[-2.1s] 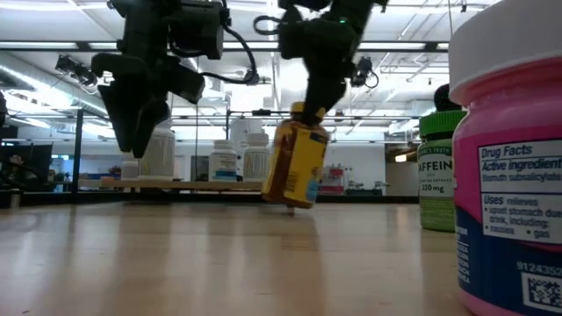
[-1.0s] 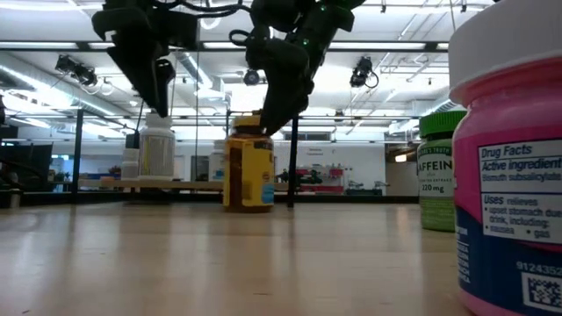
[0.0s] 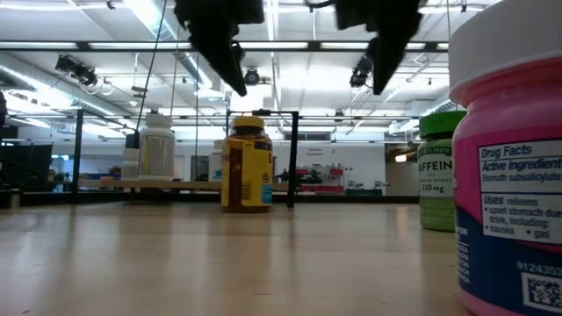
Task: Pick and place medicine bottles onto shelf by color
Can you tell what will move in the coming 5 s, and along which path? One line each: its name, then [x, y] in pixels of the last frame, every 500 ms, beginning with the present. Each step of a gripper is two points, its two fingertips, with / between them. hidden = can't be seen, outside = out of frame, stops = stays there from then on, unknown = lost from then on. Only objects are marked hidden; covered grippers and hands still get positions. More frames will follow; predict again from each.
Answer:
amber bottle with yellow label: [247, 164] [247, 164] [247, 164] [247, 164] [247, 164] [243, 164] [254, 101] [245, 86] [228, 109] [211, 132] [197, 149]
robot's left gripper: [245, 96]/[239, 87] [258, 109]/[256, 97] [259, 114]/[259, 100] [252, 126]/[251, 113] [250, 139]/[247, 128] [242, 138]/[239, 132] [247, 79]/[248, 69] [238, 68]/[240, 61] [210, 84]/[215, 82] [207, 116]/[213, 115] [200, 128]/[207, 126]
robot's right gripper: [385, 71]/[382, 88] [450, 103]/[447, 120] [463, 107]/[455, 124] [480, 100]/[468, 121] [487, 100]/[474, 121] [491, 102]/[477, 122] [489, 104]/[475, 123] [490, 104]/[475, 122] [488, 103]/[474, 122] [487, 103]/[474, 122] [468, 104]/[459, 119]

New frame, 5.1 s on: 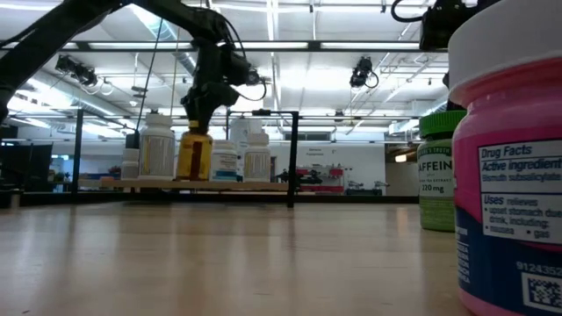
robot's left gripper: [193, 134]/[201, 133] [187, 137]/[195, 136] [185, 138]/[195, 136] [183, 123]/[195, 121] [185, 106]/[199, 103] [208, 79]/[222, 71] [218, 21]/[228, 3] outside outside outside [274, 29]/[280, 29]
robot's right gripper: [465, 102]/[456, 118] [460, 99]/[452, 116] [466, 97]/[456, 117] [471, 95]/[462, 117] [471, 94]/[462, 117] [475, 94]/[463, 117] [477, 89]/[471, 117] [471, 86]/[470, 115] [436, 76]/[443, 106] [431, 38]/[437, 84] [447, 10]/[446, 66]

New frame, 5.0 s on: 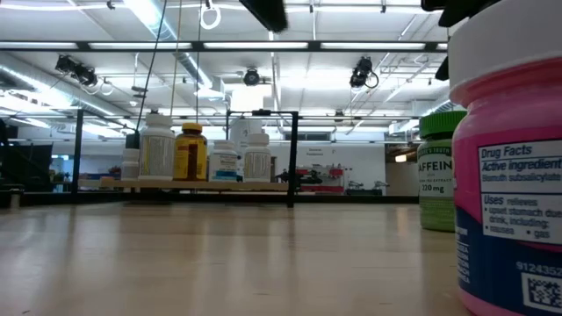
green caffeine bottle: [446, 171] [446, 171] [446, 171] [446, 171] [446, 171] [446, 171] [446, 171] [393, 163] [300, 131] [276, 143] [265, 166]
robot's left gripper: [274, 29]/[280, 29] [318, 92]/[322, 93] [309, 58]/[313, 42] [303, 66]/[308, 51] [281, 113]/[283, 104] [274, 115]/[277, 107] [245, 153]/[248, 151] [185, 151]/[189, 154] [184, 140]/[186, 142] stops
robot's right gripper: [447, 10]/[446, 66] outside/[465, 55] [473, 25]/[454, 73] [466, 50]/[446, 87] [459, 75]/[436, 96] [463, 93]/[445, 118] [471, 126]/[454, 139] [388, 119]/[388, 130] [306, 101]/[312, 111] [277, 117]/[283, 124] [265, 142]/[273, 148]

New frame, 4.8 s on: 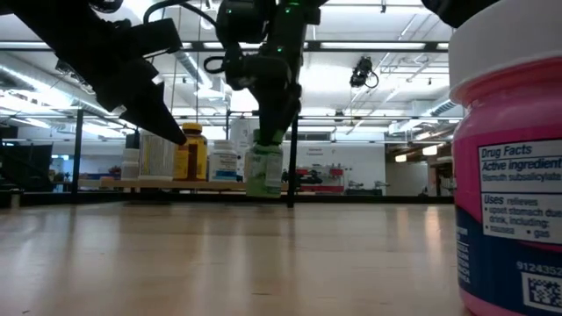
green caffeine bottle: [265, 164] [264, 170] [263, 176] [263, 178] [263, 178] [263, 178] [263, 178] [263, 178] [263, 178] [263, 178] [259, 142]
robot's left gripper: [182, 140]/[184, 142] [180, 139]/[183, 140] [183, 138]/[186, 139] [202, 123]/[205, 123] [238, 118]/[242, 112] [252, 92]/[255, 78] [268, 130]/[268, 118] [265, 147]/[266, 140] [261, 158]/[261, 152] [263, 161]/[265, 157] [252, 143]/[253, 138]
robot's right gripper: [266, 138]/[273, 144] [261, 140]/[272, 148] [280, 97]/[293, 109] [321, 102]/[332, 114] [360, 79]/[365, 102] [372, 89]/[374, 109] [387, 108]/[387, 126] [396, 111]/[393, 128] stops

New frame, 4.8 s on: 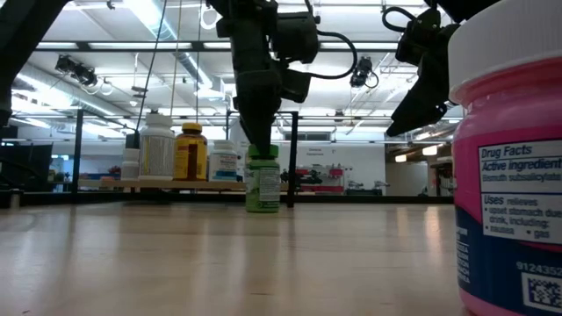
green caffeine bottle: [263, 178] [255, 102] [244, 116] [233, 131] [232, 161] stops
robot's left gripper: [263, 161]/[265, 157] [256, 90]/[257, 81] [247, 82]/[249, 76] [234, 118]/[237, 115] [232, 146]/[236, 144] [232, 156]/[237, 153] [230, 156]/[237, 153] [229, 140]/[237, 138] [240, 101]/[248, 95] [266, 64]/[272, 45] [278, 53]/[283, 17]
robot's right gripper: [397, 111]/[393, 128] [397, 111]/[393, 128] [396, 111]/[393, 128] [391, 110]/[390, 126] [397, 121]/[395, 135] [406, 136]/[405, 150] [405, 135]/[404, 149] [406, 133]/[404, 148] [404, 130]/[402, 147] [406, 135]/[405, 150] [394, 137]/[402, 153]

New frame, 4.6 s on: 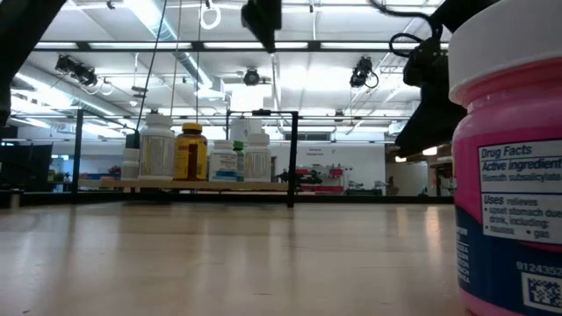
robot's left gripper: [272, 54]/[277, 32] [274, 52]/[280, 13] [291, 51]/outside [336, 7]/outside [298, 78]/[293, 44] [221, 136]/[214, 119] [194, 164]/[183, 153] [198, 162]/[184, 152] [193, 162]/[178, 152] stops
robot's right gripper: [401, 137]/[404, 151] [392, 137]/[400, 152] [382, 135]/[391, 149] [382, 135]/[391, 149] [389, 90]/[389, 109] [463, 60]/[443, 90] outside/[552, 100] outside outside outside outside

